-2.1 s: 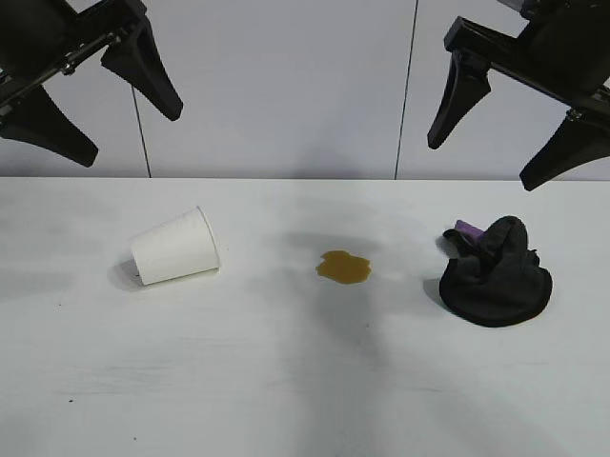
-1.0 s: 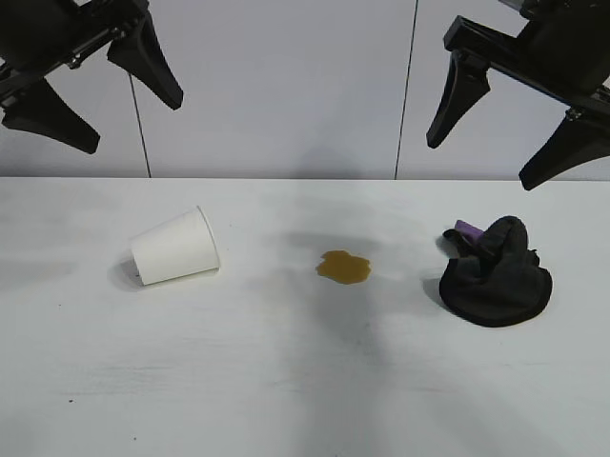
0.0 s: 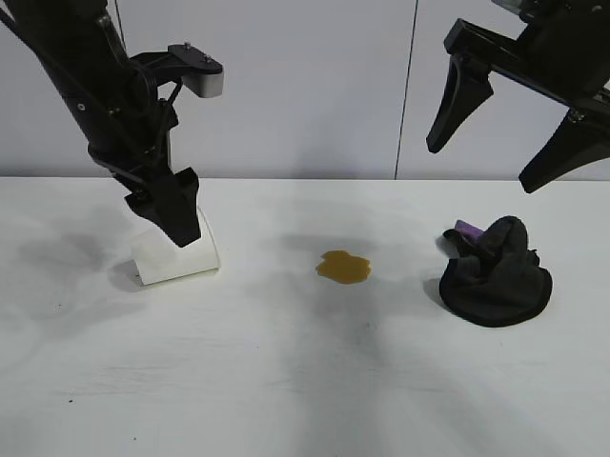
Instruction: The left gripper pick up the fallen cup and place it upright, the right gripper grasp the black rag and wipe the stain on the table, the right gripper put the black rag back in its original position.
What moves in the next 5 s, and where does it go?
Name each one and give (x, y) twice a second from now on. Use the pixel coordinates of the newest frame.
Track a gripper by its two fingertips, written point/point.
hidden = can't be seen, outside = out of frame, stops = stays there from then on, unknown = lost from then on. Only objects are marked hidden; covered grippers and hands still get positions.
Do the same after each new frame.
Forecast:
white paper cup: (176, 248) (176, 248) (176, 248) (174, 252) (181, 246) (190, 237) (199, 228) (201, 208) (207, 213) (203, 257) (201, 262)
robot's left gripper: (175, 210)/(197, 241) (182, 210)/(204, 241) (191, 232)/(212, 263) (196, 256)/(217, 287) (200, 266)/(214, 291) (208, 265)/(222, 287) (229, 210)/(246, 221) (246, 175)/(253, 195) (231, 236)/(235, 258) (232, 248)/(235, 270) (232, 251)/(236, 276)
robot's right gripper: (452, 159)/(511, 182) (452, 159)/(511, 182) (452, 159)/(510, 182) (451, 158)/(510, 181) (450, 156)/(508, 178) (450, 156)/(508, 178) (450, 155)/(508, 177) (450, 155)/(508, 177) (449, 149)/(506, 170) stops

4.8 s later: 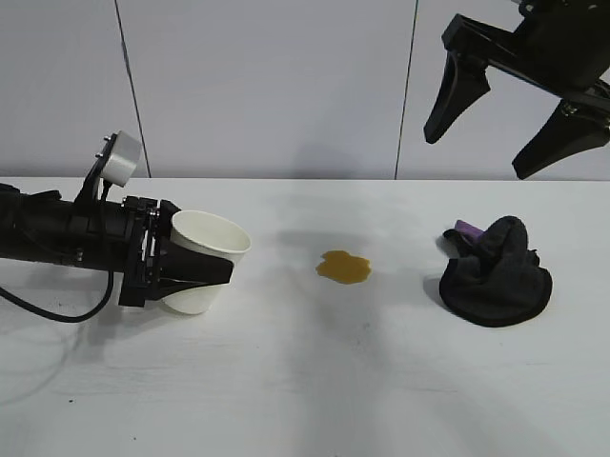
white paper cup: (204, 261) (196, 264) (191, 266) stops
black rag with purple patch: (496, 275) (496, 275) (496, 275) (496, 275) (496, 275) (496, 275) (494, 276) (489, 277) (485, 278) (412, 272) (336, 265)
robot's left gripper: (233, 250)/(236, 271) (231, 250)/(236, 278) (230, 238)/(237, 263) (223, 197)/(232, 209) (128, 147)/(168, 126) (113, 157)/(167, 132) stops
robot's right gripper: (449, 148)/(506, 169) (451, 150)/(508, 171) (452, 153)/(509, 173) (453, 154)/(510, 174) (453, 155)/(510, 173) (462, 164)/(520, 180) (502, 218)/(561, 227) (487, 264)/(516, 271) (445, 250)/(448, 251) (299, 242)/(302, 242) (298, 262)/(300, 262)

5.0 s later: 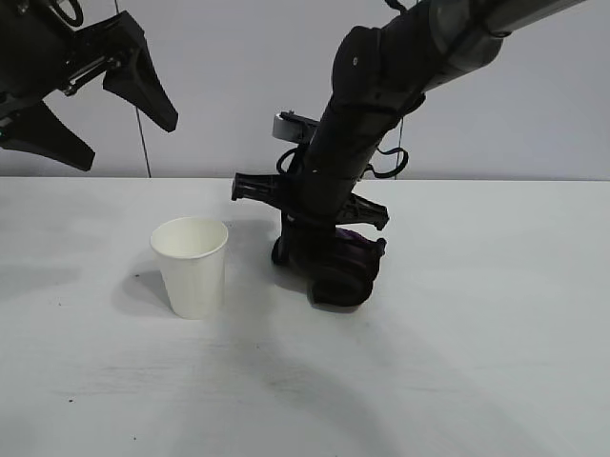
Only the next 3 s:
black rag with purple patch: (333, 265) (372, 264) (411, 263) (446, 264) (464, 276) (483, 288) (494, 295)
robot's right gripper: (295, 262)/(297, 262) (377, 251)/(379, 252) (420, 245)/(422, 246) (460, 254)/(462, 254) (499, 239)/(502, 239) (481, 230)/(539, 230) (458, 178)/(518, 191)

